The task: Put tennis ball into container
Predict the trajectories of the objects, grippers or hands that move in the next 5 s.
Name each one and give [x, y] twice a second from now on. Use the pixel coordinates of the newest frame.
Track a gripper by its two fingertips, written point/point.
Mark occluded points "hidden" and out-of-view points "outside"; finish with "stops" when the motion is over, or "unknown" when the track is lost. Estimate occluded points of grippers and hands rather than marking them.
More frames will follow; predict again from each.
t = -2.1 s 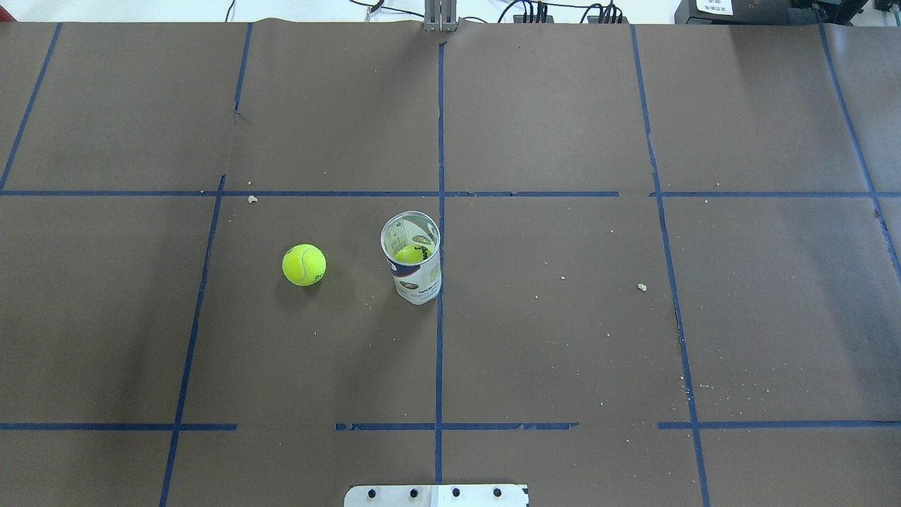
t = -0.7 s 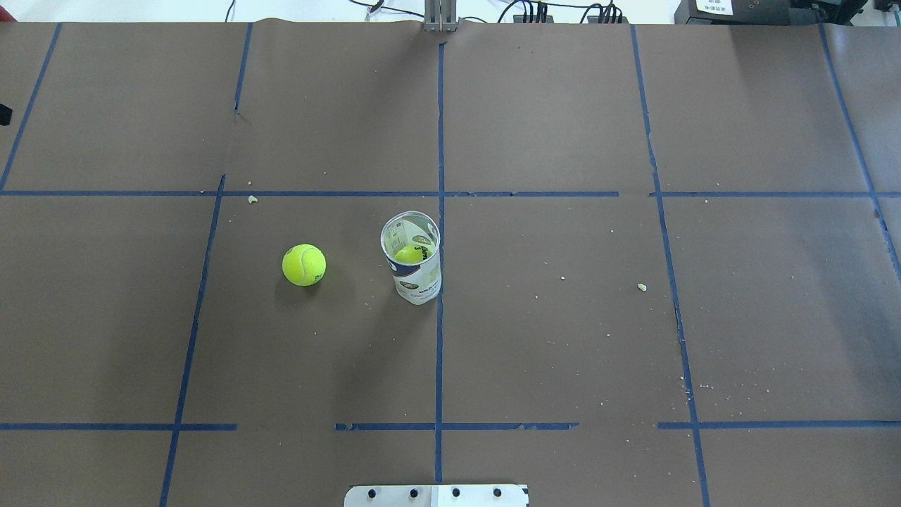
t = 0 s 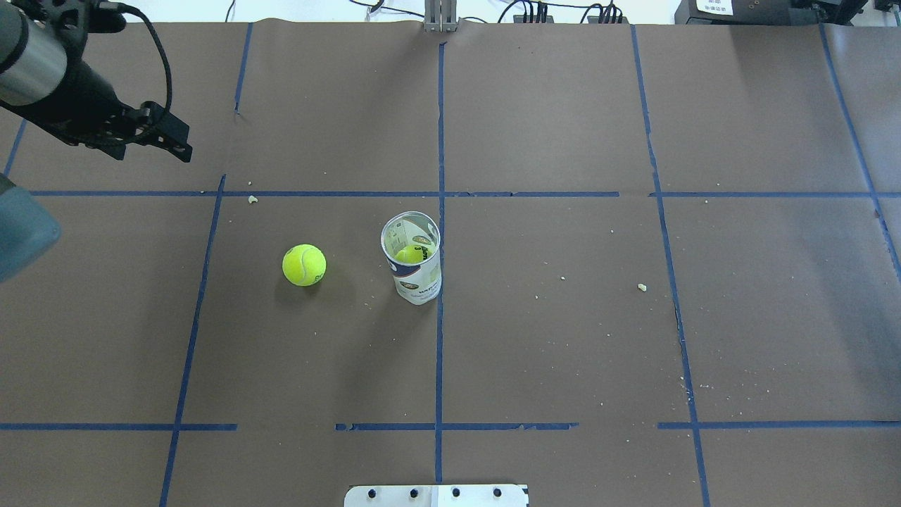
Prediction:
yellow tennis ball: [304, 265] [304, 265] [304, 265] [304, 265] [304, 265] [302, 262] [278, 230] [230, 165] [283, 157] [365, 193] [392, 206]
robot's left gripper: [128, 156]/[189, 159] [219, 207]/[275, 215] [257, 242]/[311, 246] [266, 254]/[318, 257] [279, 263]/[329, 265] [284, 269]/[330, 270] [270, 239]/[306, 239] [207, 163]/[256, 164] [256, 165]/[309, 163] [351, 207]/[400, 203] [376, 213]/[422, 209]

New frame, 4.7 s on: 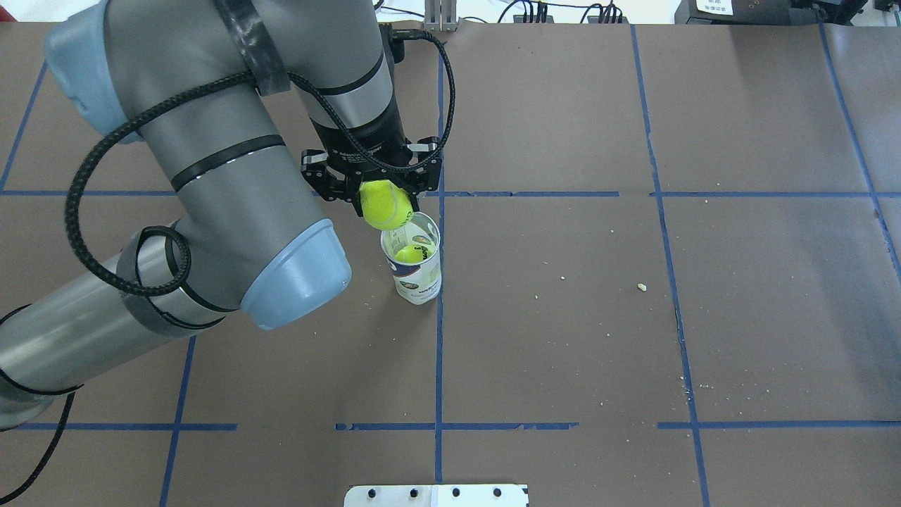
yellow tennis ball: [386, 203] [397, 208] [402, 215] [411, 242] stops
robot's left gripper: [366, 212]/[414, 208] [379, 215]/[424, 212] [382, 222]/[428, 220] [369, 225]/[434, 221] [365, 224]/[436, 222] [295, 186]/[364, 192] [125, 107]/[193, 111] outside outside outside outside

